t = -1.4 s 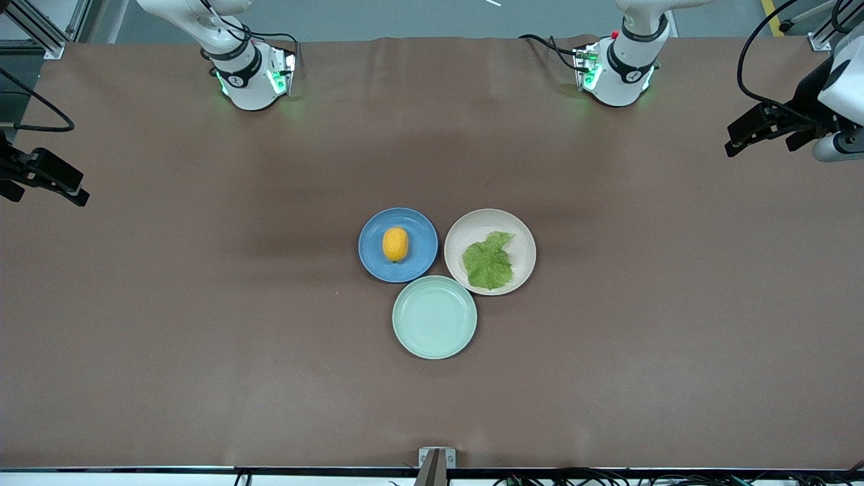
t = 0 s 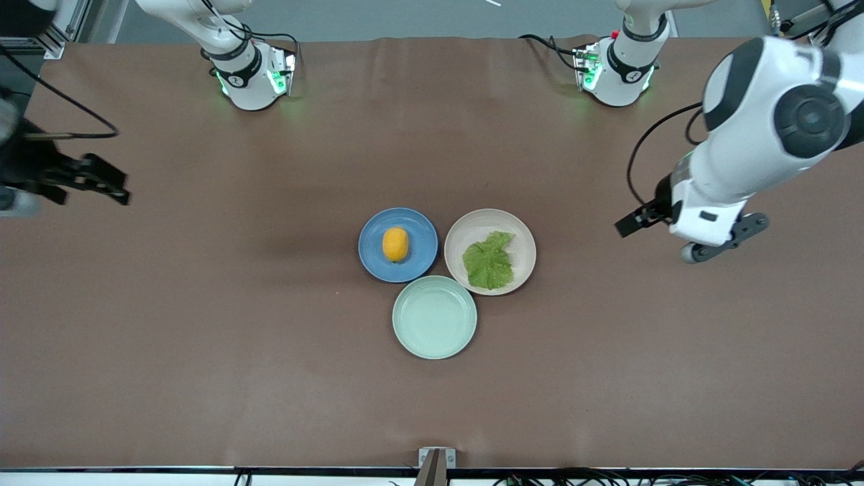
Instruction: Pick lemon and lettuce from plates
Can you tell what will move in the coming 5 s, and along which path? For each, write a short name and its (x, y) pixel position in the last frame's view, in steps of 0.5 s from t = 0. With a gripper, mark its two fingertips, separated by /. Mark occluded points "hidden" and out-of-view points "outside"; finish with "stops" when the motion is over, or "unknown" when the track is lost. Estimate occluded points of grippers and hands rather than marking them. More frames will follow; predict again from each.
yellow lemon: (396, 244) (396, 244) (396, 244) (396, 244) (396, 244) (396, 244) (369, 238) (223, 246) (175, 263) (185, 271) (189, 272)
green lettuce leaf: (489, 261) (489, 261) (489, 261) (489, 261) (489, 261) (489, 263) (538, 274) (619, 279) (631, 283) (639, 288) (640, 289)
robot's left gripper: (623, 230)/(663, 209) (552, 254)/(579, 224) (510, 265)/(525, 234) (498, 269)/(506, 241) (491, 268)/(496, 246) (495, 261)/(495, 259) (540, 267)/(541, 265) (634, 275)/(634, 273) (645, 280)/(646, 278) (656, 297)/(667, 277) (695, 309)/(720, 279)
robot's right gripper: (68, 199)/(126, 199) (255, 218)/(303, 215) (348, 236)/(388, 236) (370, 239)/(407, 240) (378, 241)/(413, 242) (382, 246)/(410, 247) (367, 232)/(392, 234) (208, 245)/(236, 246) (164, 262)/(188, 262) (179, 271)/(201, 271) (186, 276)/(208, 276)

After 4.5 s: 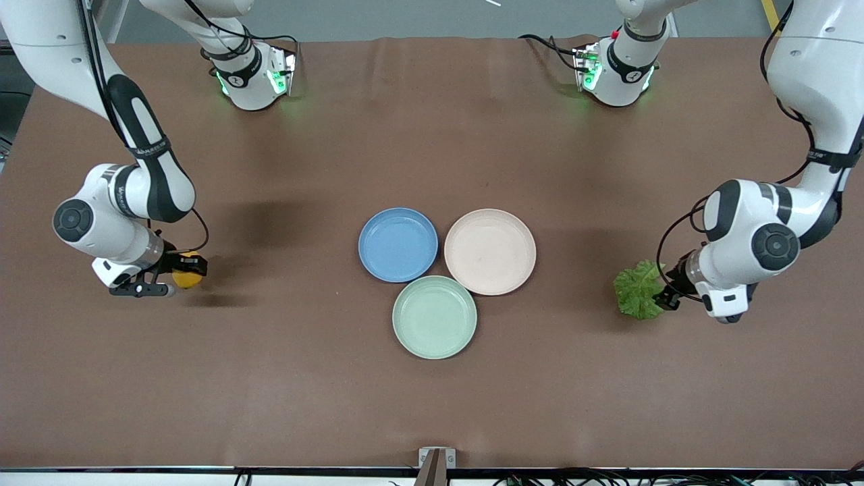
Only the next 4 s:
robot's left gripper: (658, 299)/(670, 278) (698, 309)/(725, 279) (726, 285)/(766, 260) (736, 233)/(788, 214) (756, 183)/(814, 173) (751, 178)/(811, 172) (737, 166)/(795, 162) (731, 160)/(788, 157) (732, 160)/(790, 157)
robot's right gripper: (179, 272)/(202, 272) (185, 276)/(208, 276) (155, 266)/(191, 266) (103, 210)/(147, 210) (59, 171)/(110, 172) (31, 162)/(87, 162) stops

